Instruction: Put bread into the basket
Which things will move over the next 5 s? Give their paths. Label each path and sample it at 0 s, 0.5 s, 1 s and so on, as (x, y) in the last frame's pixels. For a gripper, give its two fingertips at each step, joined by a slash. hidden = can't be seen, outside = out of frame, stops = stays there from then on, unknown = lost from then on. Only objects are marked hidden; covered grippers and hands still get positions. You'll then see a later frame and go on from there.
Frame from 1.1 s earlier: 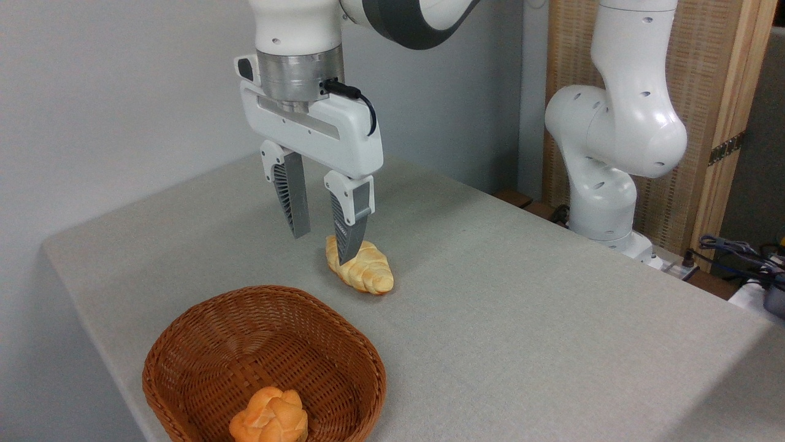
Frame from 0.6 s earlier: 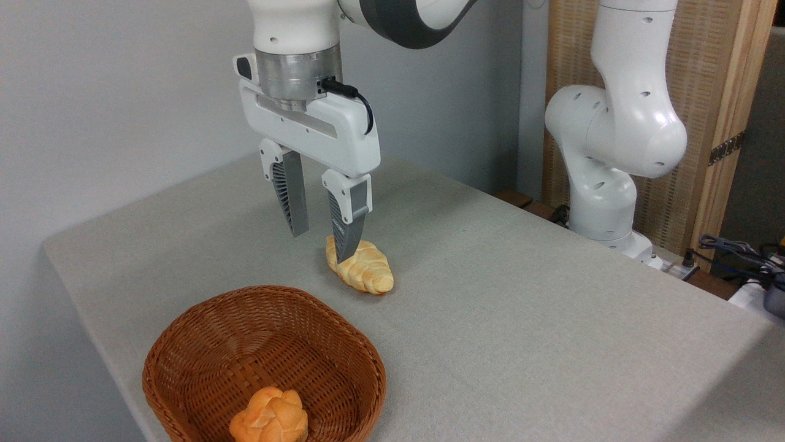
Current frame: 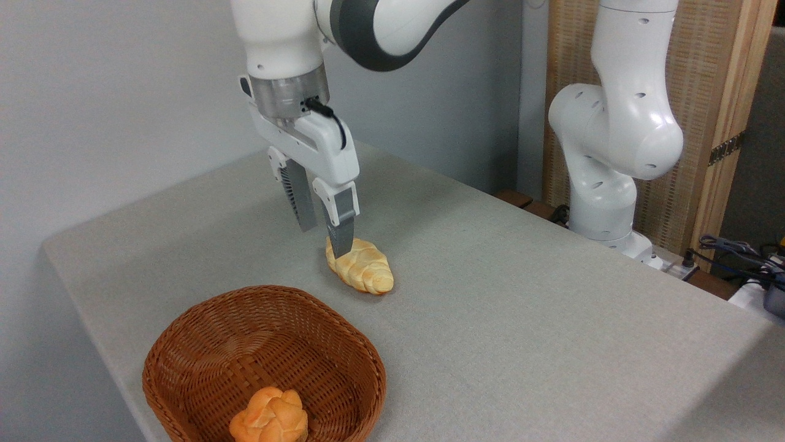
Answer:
pale yellow croissant: (359, 264) (359, 264) (359, 264) (358, 264) (356, 264) (346, 259) (329, 251) (307, 264) (285, 307) (283, 336) (287, 346)
robot gripper: (309, 228)/(342, 254) (339, 230)/(342, 261) (369, 232)/(342, 268) (371, 238)/(342, 274) (372, 243)/(341, 280) (361, 241)/(333, 273) (340, 233)/(320, 257) (315, 248)/(299, 268) (293, 291)/(276, 314) (289, 311)/(269, 341) (291, 308)/(265, 349)

